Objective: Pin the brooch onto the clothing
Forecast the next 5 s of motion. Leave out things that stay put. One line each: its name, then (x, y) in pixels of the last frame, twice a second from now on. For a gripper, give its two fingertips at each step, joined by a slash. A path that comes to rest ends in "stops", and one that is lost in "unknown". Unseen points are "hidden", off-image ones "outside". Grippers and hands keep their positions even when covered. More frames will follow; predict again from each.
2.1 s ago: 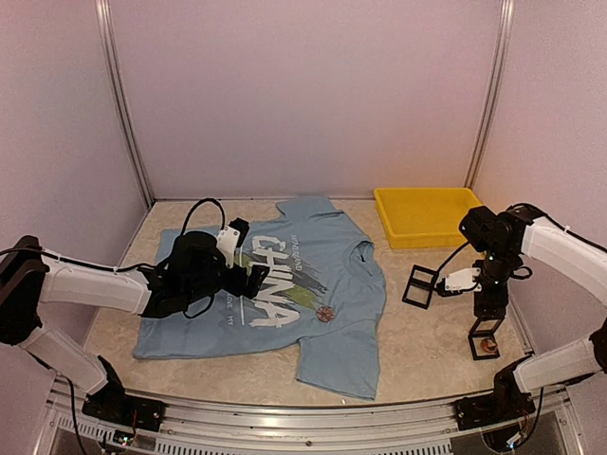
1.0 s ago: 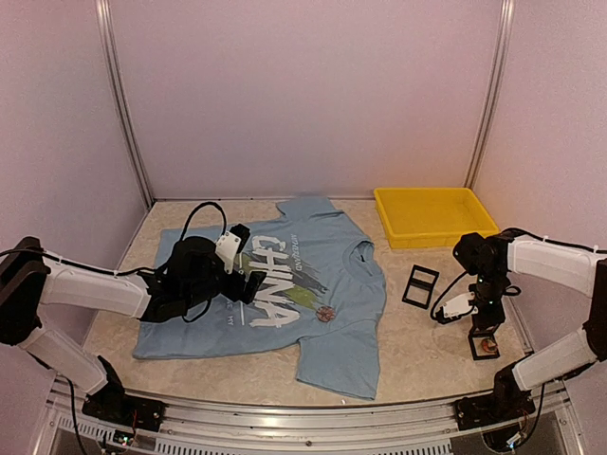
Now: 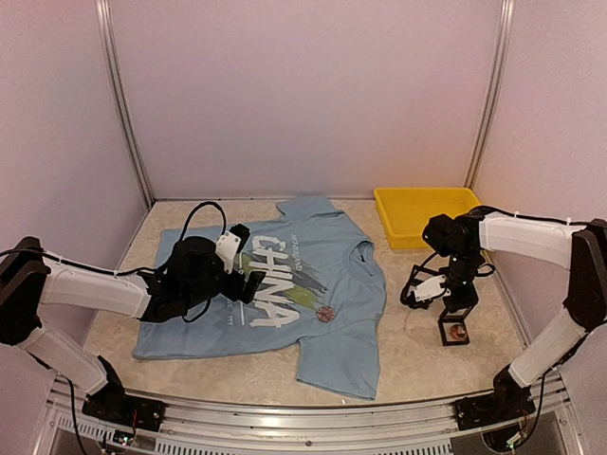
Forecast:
round brooch with white back: (458, 332) (445, 324) (442, 324) (443, 325) (443, 325) (443, 325) (442, 324) (442, 325) stops
black hinged display case: (455, 324) (441, 316) (438, 316) (439, 318) (439, 318) (439, 317) (438, 317) (438, 317) (438, 318) stops
robot's right gripper: (452, 311)/(451, 308) (430, 301)/(429, 298) (434, 309)/(431, 300) (400, 269)/(403, 231) (427, 230)/(459, 230) (429, 312)/(460, 316) (433, 322)/(459, 327) (434, 320)/(453, 325) (436, 323)/(450, 327) (439, 323)/(449, 326) (443, 321)/(444, 322)

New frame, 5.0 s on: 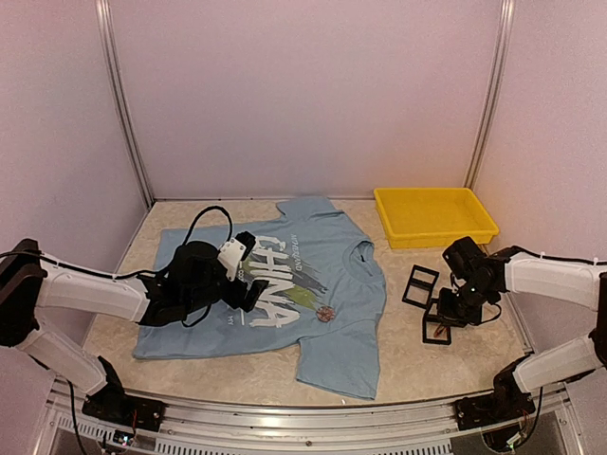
round brooch with white back: (440, 329) (432, 324) (377, 247) (328, 235) (284, 246) (279, 250) (277, 248) (278, 246) (261, 229) (252, 218) (261, 209)
robot's left gripper: (236, 260)/(267, 283) (236, 260)/(267, 283) (238, 258)/(269, 281) (228, 219)/(259, 233) (228, 207)/(248, 215) (253, 228)/(262, 233) (263, 242)/(270, 248) (268, 246)/(268, 247) (257, 236)/(257, 236) (241, 225)/(241, 225) (255, 208)/(255, 208)
robot's right gripper: (443, 321)/(445, 322) (437, 317)/(437, 318) (381, 260)/(382, 260) (299, 246)/(299, 245) (277, 257)/(277, 257) (273, 264)/(272, 263) (270, 262)/(270, 262) (269, 262)/(268, 262) (269, 256)/(274, 233) (311, 155)/(319, 132) (273, 202)/(274, 196)

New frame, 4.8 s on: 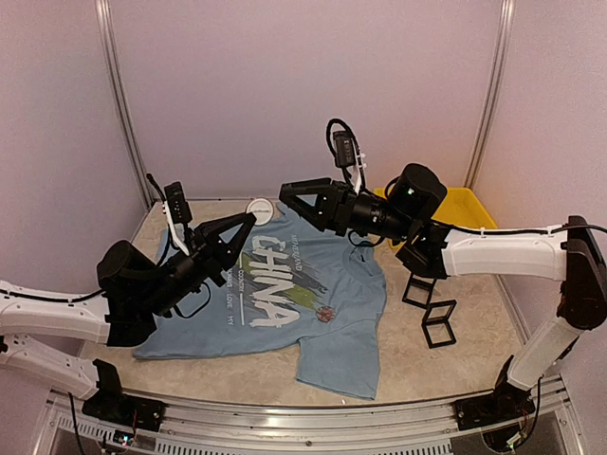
round brooch with white back: (260, 211) (262, 204) (264, 197) (263, 196) (265, 197) (271, 204) (279, 221) (285, 247) (284, 250) (285, 234) (285, 221)
robot's left gripper: (252, 215)/(252, 215) (256, 202)/(256, 203) (258, 202)/(258, 202) (257, 202)/(257, 202) (255, 201)/(255, 201) (262, 202)/(262, 203) (272, 227)/(272, 227) (279, 248)/(279, 248) (279, 251)/(280, 251) (254, 226)/(265, 253) (266, 215)/(273, 234)
robot's right gripper: (281, 195)/(282, 190) (271, 200)/(272, 196) (266, 202)/(266, 197) (263, 203)/(263, 200) (263, 204)/(263, 203) (278, 231)/(279, 196) (302, 230)/(304, 212) (293, 247)/(294, 241) (292, 251)/(292, 251) (296, 253)/(296, 253) (291, 223)/(291, 223)

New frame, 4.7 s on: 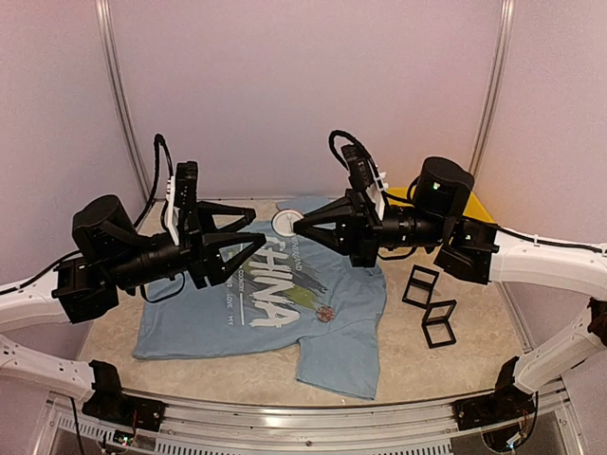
round brooch with white back: (287, 223) (284, 219) (282, 218) (283, 221) (286, 229) (286, 228) (286, 232) (287, 238) (284, 235) (285, 232) (299, 226)
robot's left gripper: (255, 214)/(264, 237) (270, 216)/(272, 221) (272, 220)/(272, 220) (273, 222)/(273, 222) (276, 232)/(277, 232) (276, 233)/(277, 233) (276, 237)/(276, 237) (276, 239)/(277, 239) (275, 237)/(275, 237) (275, 235)/(275, 236) (245, 209)/(271, 232)
robot's right gripper: (294, 227)/(294, 227) (288, 225)/(288, 225) (285, 225)/(284, 208) (280, 232)/(280, 216) (280, 236)/(280, 234) (279, 235)/(278, 229) (279, 246)/(277, 223) (293, 253)/(288, 221) (297, 232)/(296, 223) (293, 234)/(293, 233) (310, 224)/(310, 224)

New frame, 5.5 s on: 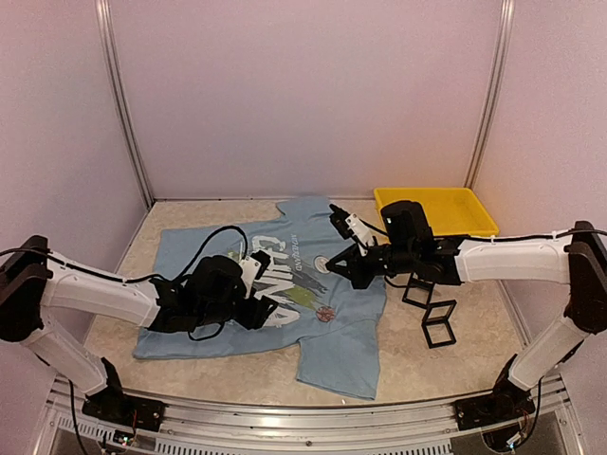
round brooch with white back: (322, 264) (336, 304) (342, 302) (326, 275) (317, 285) (311, 297) (309, 313) (305, 319) (303, 323) stops
round red patterned brooch: (325, 314) (325, 314) (325, 314) (325, 314) (326, 314) (328, 316) (330, 321) (329, 323) (327, 329) stops
robot's left gripper: (256, 292)/(277, 304) (261, 314)/(279, 326) (277, 308)/(294, 325) (292, 321)/(300, 332) (288, 320)/(298, 334) (295, 329)/(295, 329) (296, 325)/(296, 325) (296, 325)/(296, 326) (289, 321)/(294, 330) (292, 321)/(296, 328) (296, 327)/(297, 328)
robot's right gripper: (328, 265)/(328, 265) (343, 310)/(343, 310) (347, 303)/(347, 303) (331, 277)/(331, 277) (325, 286)/(325, 286) (313, 297)/(313, 297) (313, 315)/(313, 314) (310, 320)/(310, 319) (308, 325)/(308, 325) stops

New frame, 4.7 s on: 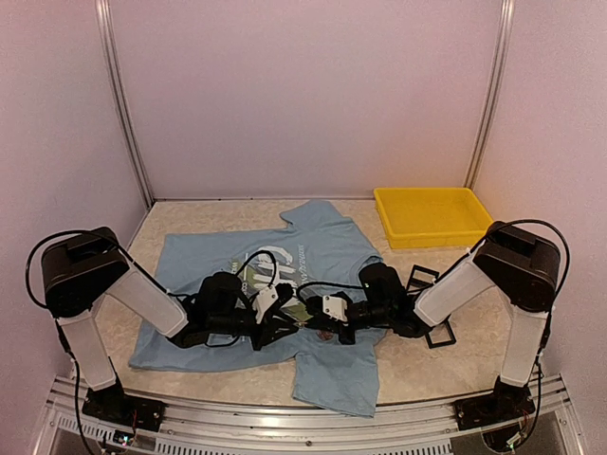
robot's right gripper: (306, 326)/(306, 326) (306, 327)/(306, 326) (303, 324)/(303, 323) (304, 324)/(304, 323) (303, 324)/(303, 323) (305, 323)/(305, 317) (307, 331)/(308, 325) (311, 330)/(312, 328) (319, 328)/(319, 324) (309, 324)/(313, 298) (304, 342)/(302, 320)

